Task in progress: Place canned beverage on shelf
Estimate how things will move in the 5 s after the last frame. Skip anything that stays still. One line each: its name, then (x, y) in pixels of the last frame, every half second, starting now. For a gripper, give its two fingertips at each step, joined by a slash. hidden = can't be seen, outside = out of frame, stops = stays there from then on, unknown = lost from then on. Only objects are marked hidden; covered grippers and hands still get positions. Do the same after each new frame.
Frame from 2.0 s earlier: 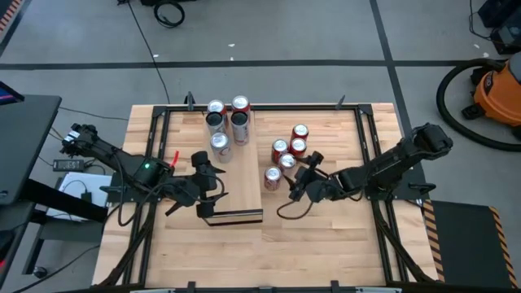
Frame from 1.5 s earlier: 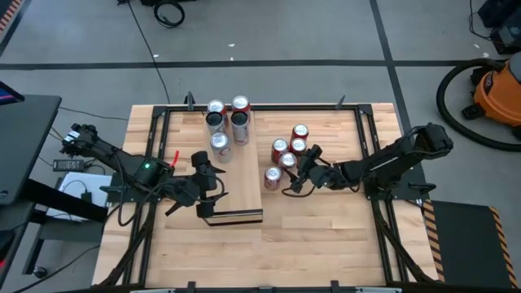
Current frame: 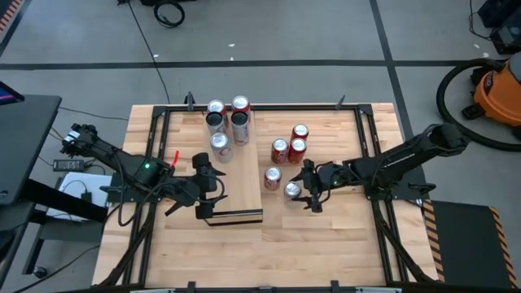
silver soda can: (292, 192) (291, 190) (290, 184) (290, 178) (290, 178) (291, 179) (291, 184) (292, 186) (292, 182) stops
robot's right gripper: (291, 199)/(289, 182) (290, 200)/(289, 178) (301, 179)/(308, 160) (296, 187)/(303, 169) (286, 179)/(295, 161) (283, 186)/(288, 169) (287, 195)/(284, 176) (291, 196)/(290, 175) (301, 183)/(306, 164) (293, 189)/(302, 172) (286, 190)/(296, 175)

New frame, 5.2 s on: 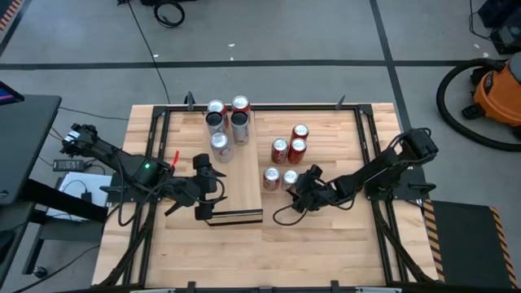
silver soda can: (290, 181) (290, 178) (283, 163) (257, 152) (244, 150) stops
robot's left gripper: (226, 176)/(227, 196) (225, 177)/(226, 197) (208, 177)/(210, 196) (205, 158)/(211, 176) (197, 155)/(204, 172) (199, 155)/(206, 172) (200, 156)/(206, 173) (200, 156)/(206, 173) (188, 139)/(199, 154) (183, 123)/(198, 135) (195, 116)/(207, 129)
robot's right gripper: (287, 189)/(294, 176) (288, 189)/(292, 173) (282, 171)/(286, 154) (252, 164)/(254, 146) (242, 162)/(243, 145) (243, 160)/(244, 140) (243, 159)/(245, 139) (248, 157)/(251, 136) (259, 170)/(263, 147) (264, 164)/(270, 143) (267, 163)/(273, 142)

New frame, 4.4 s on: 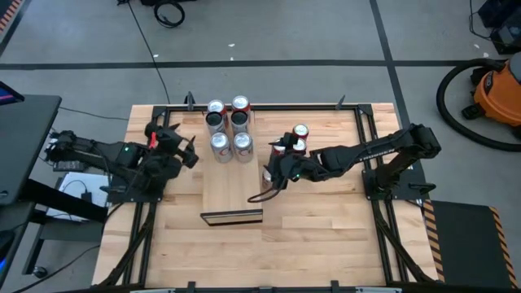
red cola can: (297, 150) (297, 150) (297, 150) (297, 150) (297, 150) (297, 150) (297, 150) (297, 150) (297, 150) (293, 157) (291, 185)
robot's left gripper: (180, 124)/(195, 136) (195, 117)/(207, 131) (199, 117)/(211, 130) (193, 121)/(203, 136) (202, 151)/(206, 168) (201, 158)/(205, 174) stops
robot's right gripper: (264, 165)/(270, 144) (267, 162)/(273, 142) (269, 163)/(275, 143) (275, 178)/(280, 157) (275, 187)/(280, 167) (278, 186)/(285, 167) (293, 175)/(302, 157) (300, 163)/(311, 148) (291, 156)/(301, 141) (288, 165)/(293, 151) (292, 193)/(288, 176)

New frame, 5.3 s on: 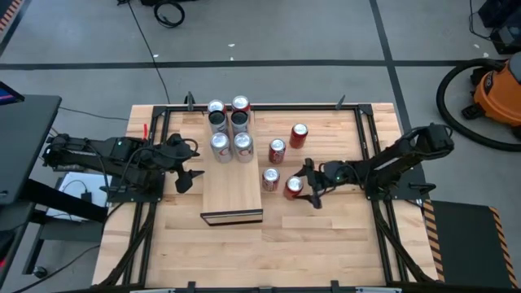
red cola can: (293, 188) (292, 182) (291, 177) (291, 176) (291, 174) (295, 173) (294, 182) (293, 188) (291, 185) (289, 179) (288, 177)
robot's right gripper: (292, 197)/(289, 178) (300, 181)/(304, 164) (302, 182)/(308, 166) (290, 184)/(298, 167) (290, 178)/(298, 162) (294, 181)/(298, 163) (294, 195)/(291, 177) (296, 198)/(293, 180) (298, 187)/(302, 169) (297, 185)/(303, 168) (284, 183)/(295, 169)

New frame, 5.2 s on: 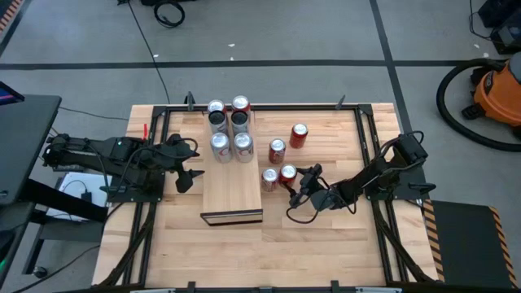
red cola can: (287, 176) (292, 185) (294, 189) (291, 187) (288, 182) (286, 183) (286, 182) (284, 178) (273, 172) (240, 176) (237, 175)
robot's left gripper: (200, 155)/(204, 171) (200, 155)/(204, 172) (200, 155)/(204, 172) (200, 155)/(204, 172) (200, 155)/(204, 172) (200, 155)/(205, 172) (200, 156)/(204, 172) (202, 161)/(203, 179) (201, 165)/(203, 183) (203, 169)/(204, 187) (204, 170)/(205, 188)
robot's right gripper: (282, 182)/(293, 168) (288, 184)/(294, 168) (294, 200)/(292, 181) (295, 194)/(295, 175) (295, 186)/(300, 168) (286, 191)/(291, 172) (283, 190)/(288, 174) (283, 184)/(288, 168) (268, 183)/(270, 164) (238, 188)/(239, 168) (236, 186)/(238, 164)

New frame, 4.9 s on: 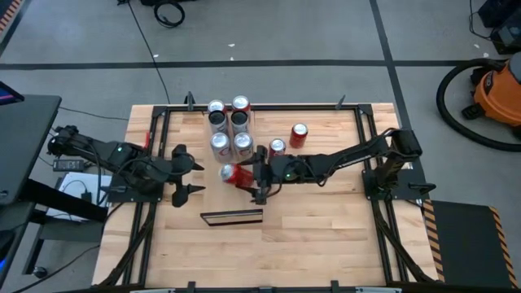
red cola can: (237, 175) (234, 177) (232, 177) (232, 177) (233, 175) (234, 169) (237, 162) (237, 159) (237, 156) (235, 151) (227, 159)
robot's left gripper: (204, 170)/(205, 188) (206, 170)/(207, 188) (208, 172)/(211, 190) (207, 172)/(210, 190) (204, 167)/(208, 185) (219, 159)/(221, 182) (223, 147)/(223, 174) (239, 143)/(241, 175) (240, 142)/(241, 169) (244, 138)/(247, 162) (230, 142)/(232, 164)
robot's right gripper: (236, 187)/(237, 165) (240, 186)/(241, 163) (240, 187)/(242, 166) (238, 189)/(240, 171) (240, 187)/(242, 167) (242, 183)/(248, 159) (243, 176)/(252, 150) (243, 173)/(252, 148) (242, 174)/(251, 148) (239, 169)/(250, 141) (248, 176)/(255, 151)

